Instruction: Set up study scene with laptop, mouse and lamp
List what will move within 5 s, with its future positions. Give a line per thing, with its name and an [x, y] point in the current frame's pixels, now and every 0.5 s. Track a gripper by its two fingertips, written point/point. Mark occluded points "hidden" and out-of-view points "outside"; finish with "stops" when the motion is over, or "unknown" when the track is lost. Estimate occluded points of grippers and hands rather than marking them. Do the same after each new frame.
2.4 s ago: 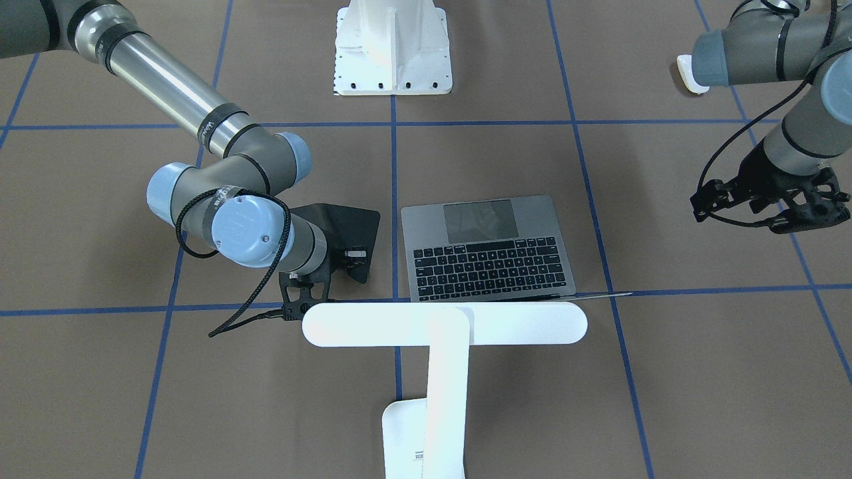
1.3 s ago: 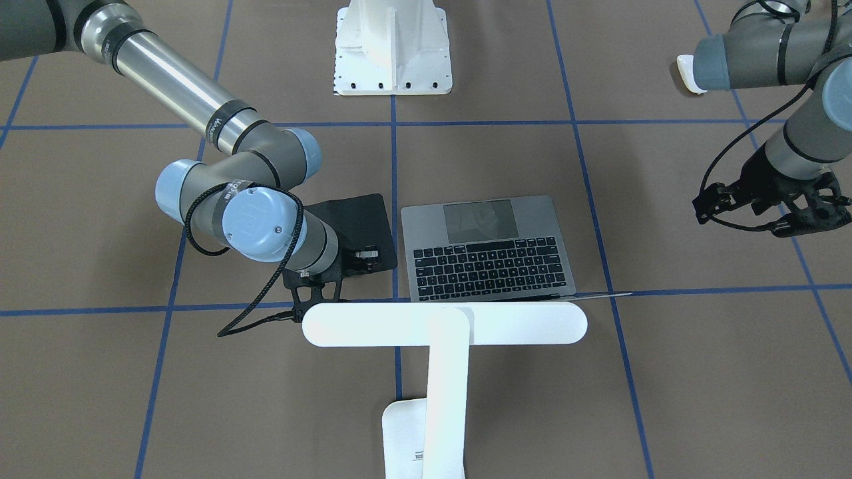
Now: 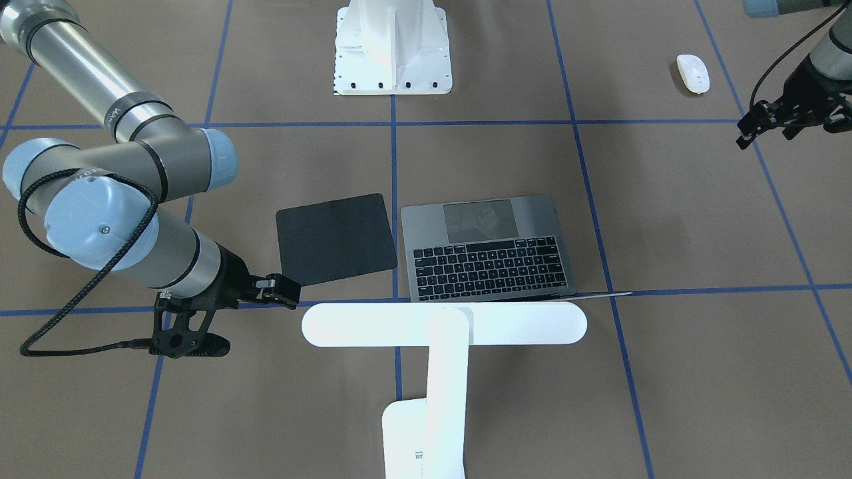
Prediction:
robot's left gripper: [786, 137]/[742, 145] [786, 79]/[749, 87] [767, 61]/[731, 69] [750, 63]/[713, 70] [713, 66]/[678, 72] [708, 64]/[674, 69] [718, 63]/[683, 68] [716, 66]/[680, 71] stops
robot's right gripper: [293, 303]/[240, 303] [263, 278]/[210, 275] [255, 271]/[201, 268] [257, 271]/[202, 269] [259, 269]/[204, 268] [260, 268]/[206, 267] stops

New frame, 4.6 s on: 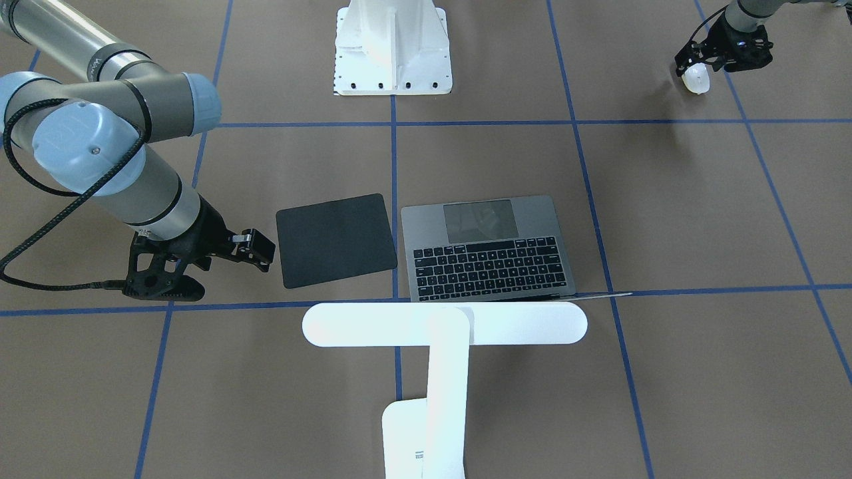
white computer mouse: [692, 73] [692, 73] [692, 73] [691, 71] [666, 53] [615, 69] [553, 98] [490, 126] [433, 165] [377, 208] [354, 231]
robot's left gripper: [712, 69]/[678, 74] [710, 70]/[678, 74] [703, 71]/[679, 74] [701, 68]/[679, 71] [677, 50]/[656, 51] [624, 63]/[604, 66] [563, 98]/[541, 102] [497, 121]/[471, 127] [428, 163]/[400, 169] [377, 207]/[345, 213] [368, 234]/[337, 239]
robot's right gripper: [265, 266]/[211, 265] [266, 265]/[212, 264] [263, 263]/[210, 262] [263, 262]/[209, 261] [250, 248]/[196, 248] [244, 251]/[190, 250] [238, 259]/[184, 258] [230, 266]/[175, 264] [203, 271]/[149, 266] [187, 275]/[131, 269] [181, 277]/[125, 271]

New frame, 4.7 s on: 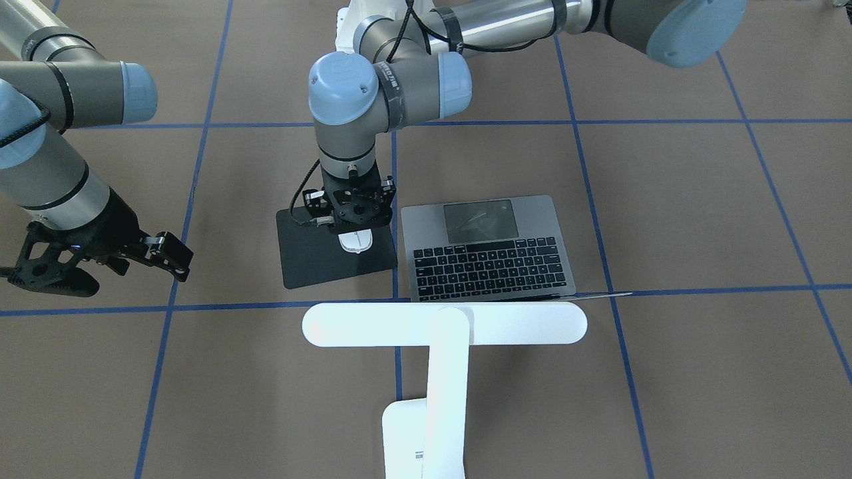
white computer mouse: [354, 226] [355, 235] [355, 244] stops
robot's left gripper: [368, 222]/[337, 228] [371, 240]/[340, 244] [375, 234]/[331, 239] [385, 231]/[337, 235] [499, 211]/[447, 208] [721, 224]/[663, 220] outside outside outside outside outside
robot's right gripper: [184, 275]/[128, 269] [179, 279]/[122, 272] [179, 279]/[123, 272] [174, 280]/[118, 273] [108, 276]/[53, 268] outside outside outside outside outside outside

